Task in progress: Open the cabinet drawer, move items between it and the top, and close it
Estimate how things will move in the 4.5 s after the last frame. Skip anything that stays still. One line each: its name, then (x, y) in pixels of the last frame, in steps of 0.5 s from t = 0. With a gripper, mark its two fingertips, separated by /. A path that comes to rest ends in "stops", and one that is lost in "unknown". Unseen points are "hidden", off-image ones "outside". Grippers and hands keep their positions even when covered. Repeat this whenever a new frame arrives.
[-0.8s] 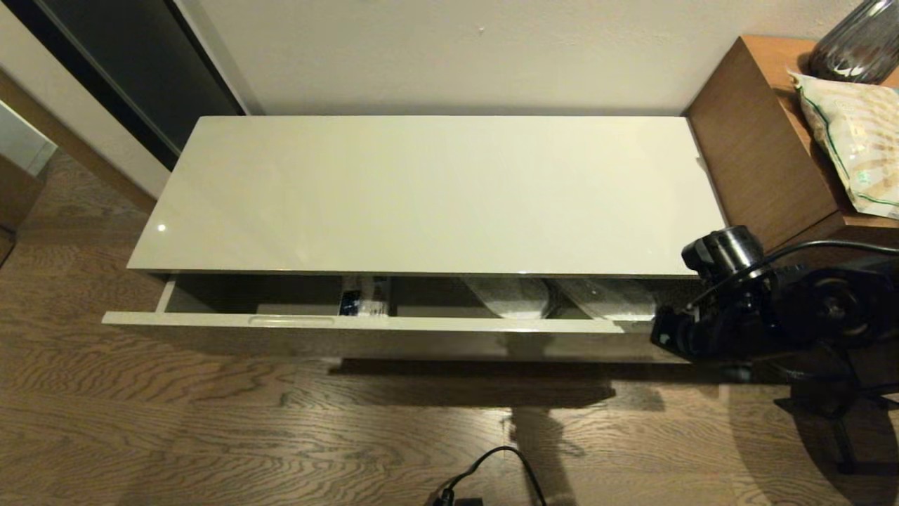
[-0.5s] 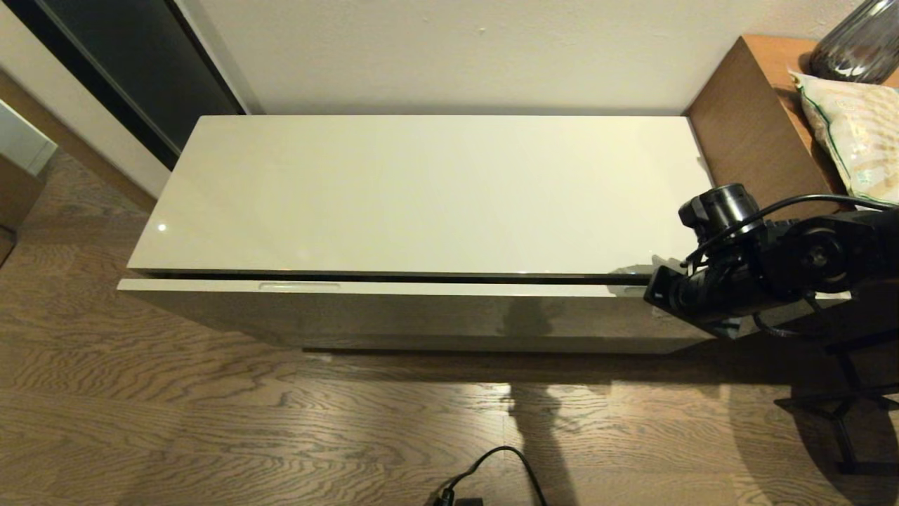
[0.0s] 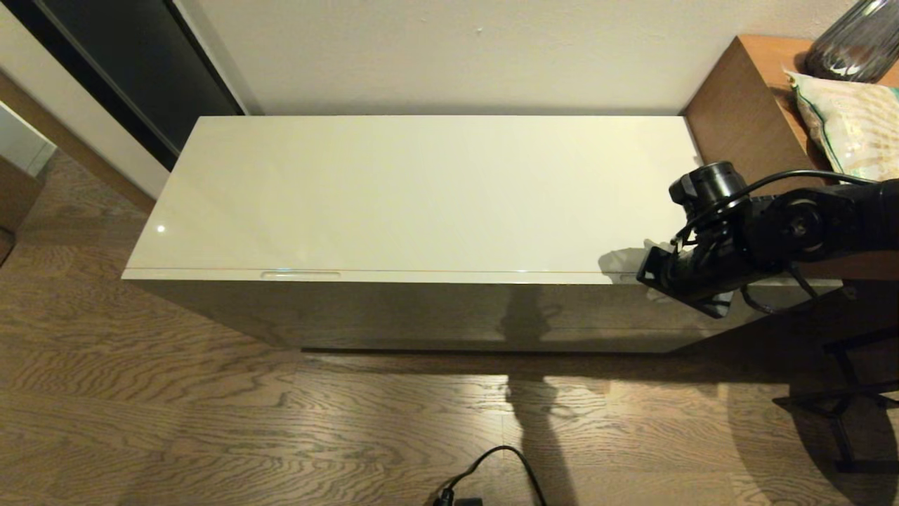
robot's right gripper: (648, 274)/(650, 274) (735, 273)/(737, 274) outside outside outside outside stops

